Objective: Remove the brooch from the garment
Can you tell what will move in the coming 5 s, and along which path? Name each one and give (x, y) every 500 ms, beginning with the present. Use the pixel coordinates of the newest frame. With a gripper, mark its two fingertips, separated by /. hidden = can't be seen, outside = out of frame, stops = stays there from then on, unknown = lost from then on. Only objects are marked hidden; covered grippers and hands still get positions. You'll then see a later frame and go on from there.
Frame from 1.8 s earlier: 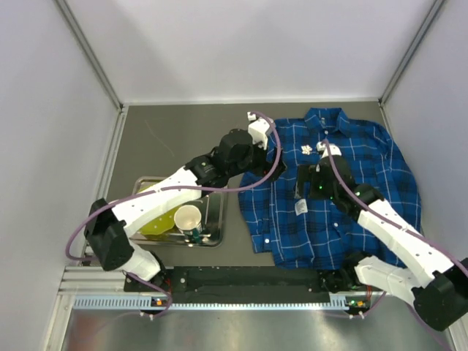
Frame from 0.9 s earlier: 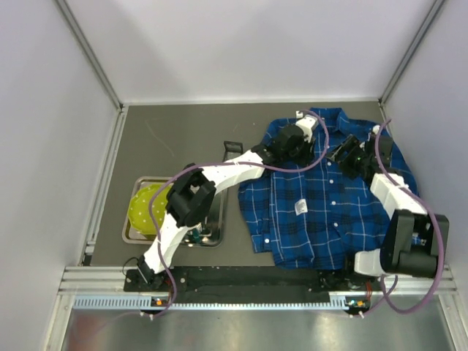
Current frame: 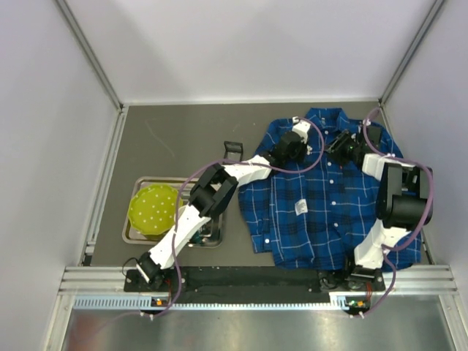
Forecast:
robot's left gripper: (304, 149)/(307, 150) (304, 144)/(308, 145) (301, 144)/(304, 145) (302, 145)/(305, 146) (297, 149)/(307, 149) (291, 154)/(301, 145) (298, 148)/(302, 142) (297, 152)/(304, 140) (299, 152)/(305, 142) (300, 151)/(303, 146) (299, 152)/(302, 149)
robot's right gripper: (319, 149)/(324, 154) (312, 147)/(316, 151) (309, 146)/(312, 149) (308, 146)/(309, 147) (306, 145)/(308, 147) (306, 147)/(306, 147) (304, 148)/(304, 148) (304, 150)/(304, 150) (301, 149)/(303, 150) (300, 149)/(304, 151) (308, 146)/(310, 149)

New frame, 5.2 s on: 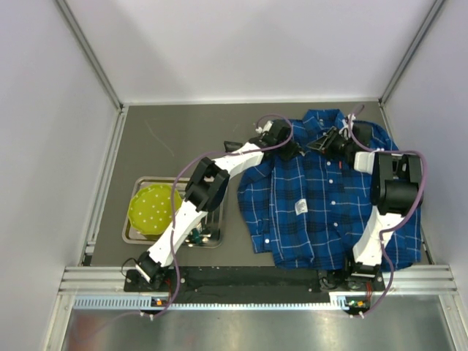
robot's right gripper: (307, 146)/(309, 148) (306, 150)/(307, 151) (305, 153)/(306, 154) (303, 152)/(304, 153) (302, 145)/(303, 146) (297, 148)/(298, 148) stops

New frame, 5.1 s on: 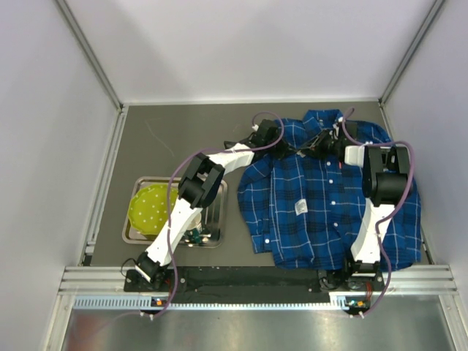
robot's right gripper: (299, 148)/(300, 150) (302, 150)/(303, 151) (303, 152)/(303, 153) (303, 145)/(307, 150) (305, 141)/(310, 145) (302, 145)/(307, 148) (297, 149)/(303, 152) (296, 152)/(302, 153) (296, 150)/(302, 150) stops

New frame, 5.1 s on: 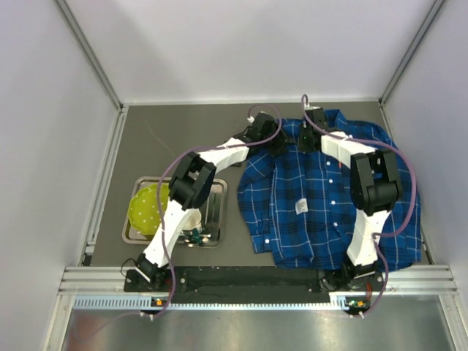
robot's left gripper: (287, 149)/(295, 142) (289, 154)/(296, 152) (294, 166)/(301, 165) (282, 154)/(287, 152) (277, 159)/(282, 157) stops
robot's right gripper: (299, 148)/(303, 148) (308, 142)/(312, 142) (300, 138)/(308, 140) (291, 142)/(297, 143) (295, 149)/(301, 150) (290, 147)/(298, 148) (290, 148)/(297, 148) (293, 147)/(296, 147) (296, 147)/(300, 148) (298, 147)/(302, 147) (302, 149)/(306, 150)

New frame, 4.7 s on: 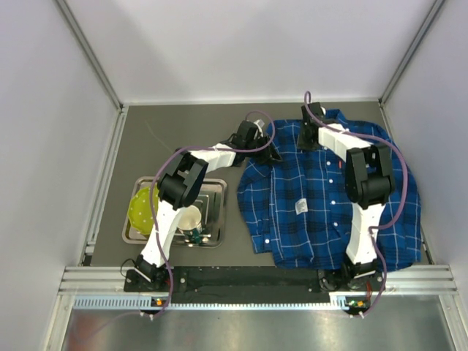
white flower brooch: (303, 150) (304, 151) (304, 149) (302, 148) (299, 146) (295, 139) (294, 135) (286, 154) (277, 173) (276, 165) (272, 166)
robot's left gripper: (276, 162)/(281, 159) (276, 162)/(281, 159) (276, 162)/(281, 159) (277, 162)/(281, 159) (277, 162)/(281, 159) (277, 162)/(282, 160) (278, 156)/(286, 153) (268, 155)/(278, 152) (259, 169)/(264, 160) (265, 175)/(269, 163) (266, 174)/(270, 162)
robot's right gripper: (299, 148)/(304, 149) (304, 149)/(307, 149) (305, 150)/(306, 150) (304, 149)/(304, 149) (301, 148)/(301, 148) (295, 141)/(295, 141) (297, 136)/(297, 136) (290, 153)/(290, 153) (281, 175)/(281, 175) (279, 166)/(279, 166) (275, 167)/(275, 167)

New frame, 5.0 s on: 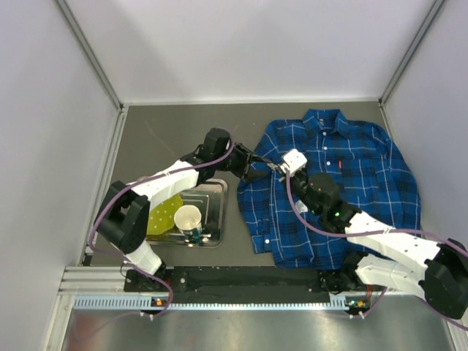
robot's left gripper: (267, 174)/(270, 163) (269, 175)/(274, 162) (258, 162)/(266, 150) (264, 170)/(271, 156) (272, 170)/(277, 159) (274, 167)/(277, 161) (274, 166)/(276, 163) (275, 164)/(275, 164) (274, 171)/(274, 171) (279, 177)/(279, 177) (274, 169)/(274, 169)
robot's right gripper: (275, 167)/(275, 167) (274, 167)/(274, 167) (277, 176)/(277, 176) (274, 170)/(274, 170) (276, 168)/(276, 168) (277, 167)/(277, 167) (277, 166)/(277, 166) (275, 168)/(283, 163) (289, 183)/(304, 177) (284, 178)/(295, 174) (287, 178)/(300, 175)

